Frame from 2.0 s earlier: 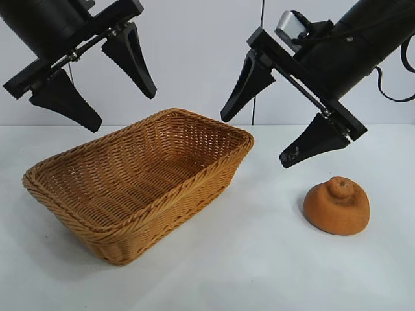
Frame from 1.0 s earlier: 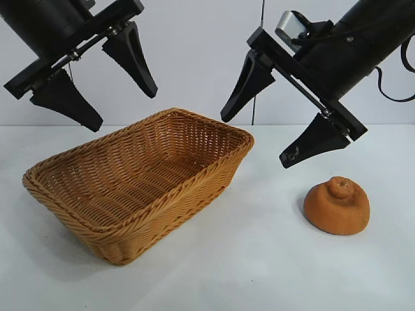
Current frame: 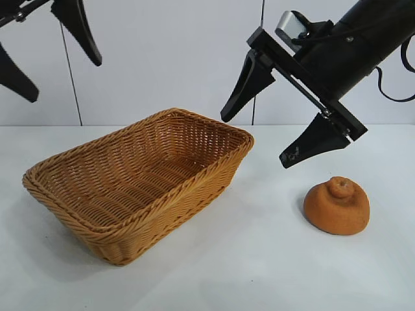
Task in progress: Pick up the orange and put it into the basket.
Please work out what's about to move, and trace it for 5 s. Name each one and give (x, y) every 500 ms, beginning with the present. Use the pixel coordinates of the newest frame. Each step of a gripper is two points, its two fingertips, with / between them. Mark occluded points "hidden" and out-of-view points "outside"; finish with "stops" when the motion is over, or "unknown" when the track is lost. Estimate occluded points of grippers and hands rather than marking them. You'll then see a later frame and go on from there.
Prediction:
woven wicker basket: (138, 183) (138, 183) (138, 183) (138, 183) (149, 183) (161, 162) (173, 151) (173, 146) (164, 143) (167, 156) (172, 161)
left gripper: (35, 99)/(100, 64) (18, 153)/(83, 113) (1, 206)/(65, 162) (24, 240)/(79, 201) (54, 227)/(77, 209) (60, 178)/(79, 177) (64, 149)/(88, 156) (67, 143)/(90, 150) (61, 141)/(84, 148) (64, 148)/(87, 157) (68, 147)/(93, 157)

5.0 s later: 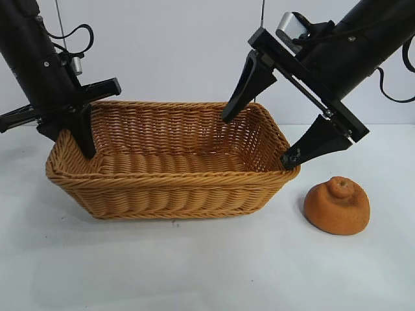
woven wicker basket: (172, 160) (177, 172) (183, 183) stops
plush orange with knob: (337, 206) (337, 206) (337, 206) (337, 206) (337, 206) (337, 206) (337, 206) (337, 206) (337, 206) (337, 206) (338, 184)
left gripper: (67, 146)/(91, 157) (70, 163)/(109, 161) (73, 179)/(126, 165) (47, 130)/(91, 113) (11, 93)/(25, 77) outside outside outside outside outside outside
right gripper: (224, 121)/(284, 165) (224, 121)/(284, 165) (224, 121)/(284, 165) (224, 121)/(284, 165) (224, 121)/(284, 165) (224, 121)/(284, 165) (228, 119)/(288, 160) (236, 115)/(297, 150) (279, 108)/(346, 123) (307, 158)/(372, 174) (304, 180)/(362, 190)

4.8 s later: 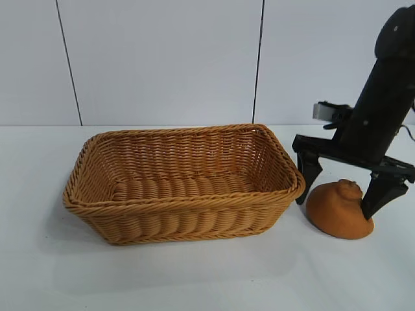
plush orange with knob: (339, 210) (337, 145) (323, 85) (218, 122) (175, 176) (169, 188) stops
right gripper: (299, 203)/(366, 217) (312, 144)/(355, 149) (313, 89)/(334, 86) (210, 128)/(231, 125) (162, 159)/(207, 158) (184, 113)/(254, 110) (291, 74)/(348, 68) (386, 78)/(414, 77) (401, 91)/(414, 92) outside outside

